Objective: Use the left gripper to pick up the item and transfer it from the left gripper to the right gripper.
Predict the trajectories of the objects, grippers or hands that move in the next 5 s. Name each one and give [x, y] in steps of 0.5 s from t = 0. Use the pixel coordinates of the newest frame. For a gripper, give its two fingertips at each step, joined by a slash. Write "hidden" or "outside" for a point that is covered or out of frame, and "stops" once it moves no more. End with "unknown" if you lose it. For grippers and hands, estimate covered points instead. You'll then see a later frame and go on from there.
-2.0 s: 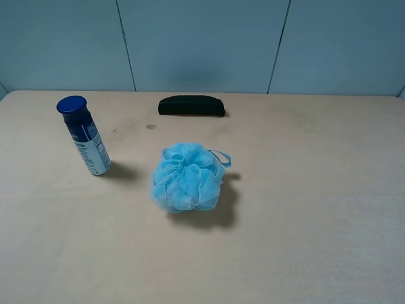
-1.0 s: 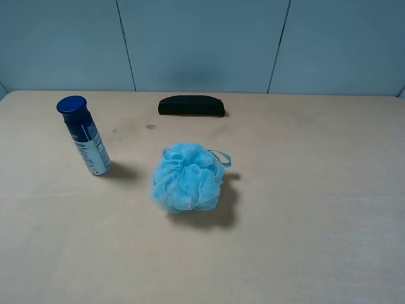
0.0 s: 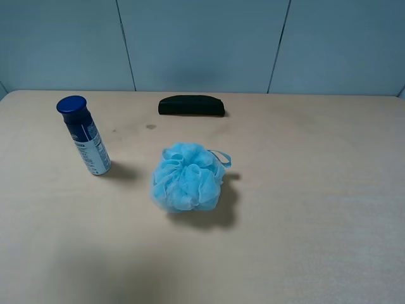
blue and white bottle: [85, 136] [85, 136] [85, 136] [85, 135] [85, 135] [84, 133] [83, 108] [95, 85] [119, 75] [150, 62] [173, 56]
left gripper: outside [1, 63]/[46, 68] [23, 93]/[69, 99] [44, 121]/[91, 130] [54, 122]/[89, 130] [63, 123]/[87, 128] [62, 98]/[87, 102] [72, 74]/[97, 76] [95, 65]/[120, 59] [122, 55]/[145, 41] [145, 51]/[166, 32]

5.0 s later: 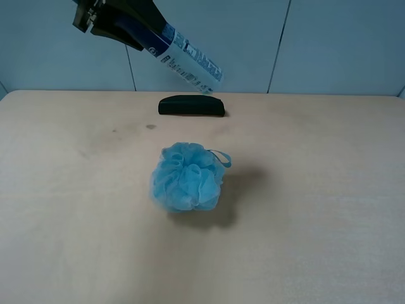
blue and white bottle: [170, 53] [207, 84] [235, 107] [251, 119] [254, 119] [254, 119] [254, 119] [254, 118] [255, 117] stops
left gripper: [142, 49]/[163, 30] [176, 76]/[200, 60] [203, 97]/[230, 82] [220, 108]/[247, 94] [222, 109]/[249, 94] [222, 109]/[250, 94] [222, 109]/[250, 94] [223, 108]/[251, 93] [223, 107]/[251, 92] [224, 105]/[252, 91] [223, 102]/[257, 86]
right gripper: outside outside outside outside outside [351, 154]/[400, 108] [292, 152]/[329, 105] [256, 155]/[289, 105] [246, 159]/[279, 110] [251, 152]/[275, 116] [254, 149]/[272, 119]

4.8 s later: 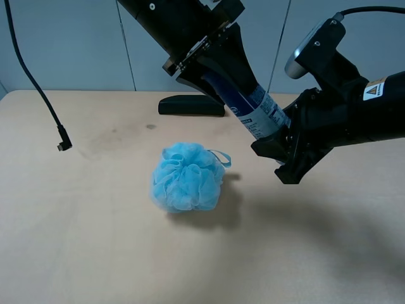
left gripper: [225, 104]/[252, 90] [221, 99]/[265, 80] [216, 94]/[277, 70] [179, 63]/[228, 35] [151, 39]/[190, 9] outside outside outside outside outside outside

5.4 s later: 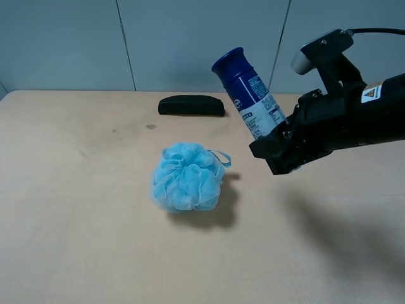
blue and white bottle: [258, 111] [283, 111] [326, 139] [320, 147] [314, 155] [308, 163] [307, 168] [306, 173] stops
right gripper: [252, 149]/[271, 124] [270, 145]/[288, 125] [312, 163]/[327, 146] [305, 165]/[321, 150] [297, 168]/[315, 154] [290, 170]/[310, 158] [290, 164]/[319, 155] [290, 158]/[329, 152] [310, 151]/[357, 146] [344, 153]/[399, 147] outside

